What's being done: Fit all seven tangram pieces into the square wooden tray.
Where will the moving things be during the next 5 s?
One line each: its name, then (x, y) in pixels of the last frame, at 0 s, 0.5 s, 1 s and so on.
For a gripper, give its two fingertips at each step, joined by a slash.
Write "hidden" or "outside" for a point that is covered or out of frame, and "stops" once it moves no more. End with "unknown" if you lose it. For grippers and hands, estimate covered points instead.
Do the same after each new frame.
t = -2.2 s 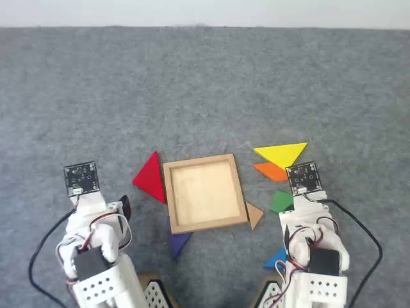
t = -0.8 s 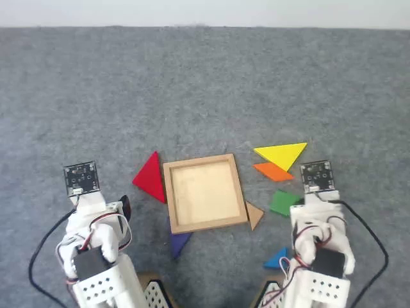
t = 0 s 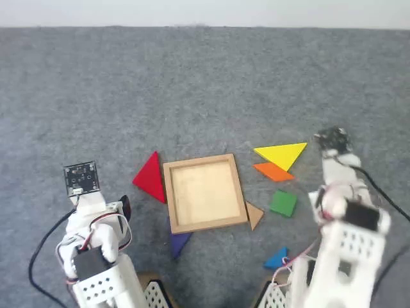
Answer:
yellow large triangle: (282, 154) (282, 154) (282, 154) (282, 154) (282, 155) (281, 155) (277, 153) (275, 148) hidden hidden hidden
orange parallelogram: (274, 171) (274, 171) (274, 171) (274, 171) (273, 172) (272, 172) (267, 173) (263, 173) stops
right gripper: (330, 183)/(341, 180) (312, 169)/(327, 162) (295, 155)/(312, 143) (292, 156)/(302, 134) (289, 160)/(295, 137) (291, 172)/(297, 144) (283, 172)/(290, 144) (278, 167)/(292, 142) (273, 165)/(292, 141) (268, 163)/(290, 141) (262, 161)/(287, 141)

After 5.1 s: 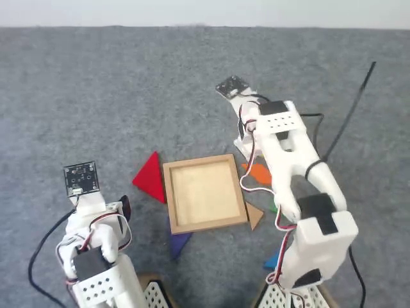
yellow large triangle: hidden (269, 150) (266, 151) (266, 151) (259, 152) (242, 154) (224, 155) (209, 171) (203, 175) (202, 175) (211, 166)
square wooden tray: (205, 193) (205, 193) (205, 193) (205, 193) (205, 193) (205, 193) (205, 193) (205, 193) (205, 193) (205, 193) (215, 185)
right gripper: (261, 160)/(287, 141) (255, 149)/(281, 134) (249, 152)/(276, 137) (246, 156)/(273, 140) (240, 158)/(266, 142) (225, 161)/(247, 144) (209, 164)/(229, 145) (201, 183)/(212, 161) (200, 191)/(207, 165) (209, 187)/(217, 160) (231, 176)/(242, 150)

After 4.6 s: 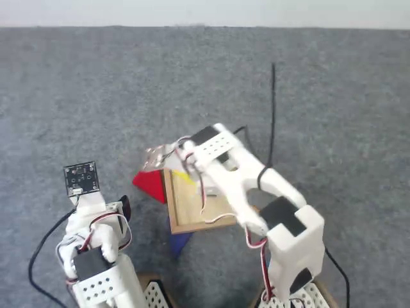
yellow large triangle: (202, 175) (213, 165) (224, 162) stops
square wooden tray: (205, 193) (217, 184) (226, 182) stops
tan small triangle: (254, 215) hidden (270, 218) stops
left gripper: (96, 217)/(127, 207) (96, 217)/(127, 207) (94, 214)/(124, 204) (88, 202)/(117, 195) (102, 193)/(135, 189) (117, 185)/(153, 183) (130, 178)/(167, 178) (131, 179)/(167, 179) (132, 180)/(168, 181) (134, 182)/(168, 183) (136, 182)/(168, 184)
right gripper: (211, 185)/(220, 159) (236, 174)/(249, 149) (268, 170)/(298, 152) (315, 192)/(366, 184) (317, 203)/(368, 195) (319, 214)/(371, 207) (320, 223)/(373, 216) stops

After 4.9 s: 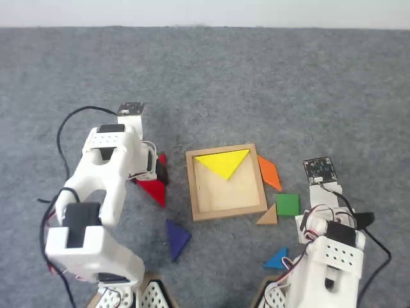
red large triangle: (155, 180) (165, 182) (168, 181) (171, 180) (176, 181) (184, 183) (172, 178) (185, 172) (206, 177) stops
left gripper: (135, 182)/(167, 183) (144, 182)/(176, 186) (148, 177)/(176, 182) (151, 174)/(176, 180) (158, 177)/(182, 184) (177, 181)/(199, 186) (168, 175)/(181, 179) (180, 170)/(190, 173) (201, 174)/(211, 177) (203, 175)/(214, 177) (204, 173)/(215, 175)

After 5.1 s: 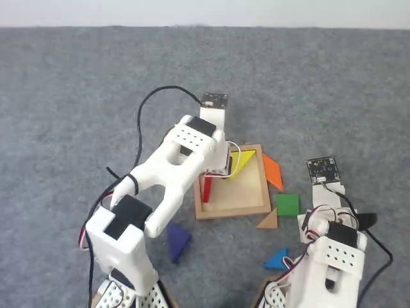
left gripper: (204, 173)/(215, 175) (217, 167)/(228, 170) (217, 161)/(229, 164) (204, 158)/(216, 161) (184, 162)/(196, 165) (167, 170)/(180, 173) (151, 178)/(165, 180) (147, 179)/(161, 182) stops
right gripper: (322, 223)/(375, 218) (322, 223)/(375, 218) (322, 223)/(375, 218) (322, 223)/(375, 218) (313, 217)/(362, 211) (290, 201)/(328, 194) (268, 185)/(295, 176) (265, 181)/(289, 174) (267, 181)/(289, 175) (268, 181)/(290, 176) (270, 179)/(291, 175)

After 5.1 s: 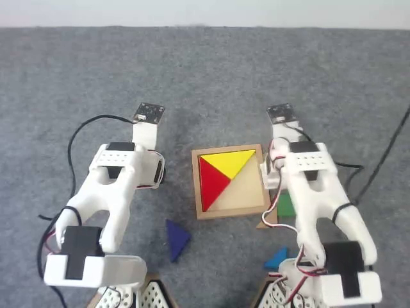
orange parallelogram: hidden (274, 172) (281, 167) (284, 167) (288, 166) (290, 166) (292, 168) (295, 168) hidden hidden hidden
right gripper: (270, 179)/(291, 175) (268, 167)/(289, 165) (272, 166)/(292, 164) (273, 166)/(294, 162) (274, 165)/(295, 161) (276, 164)/(298, 159) (281, 164)/(303, 159) (284, 166)/(306, 162) (275, 174)/(298, 169) (274, 168)/(296, 164) (272, 164)/(295, 160)

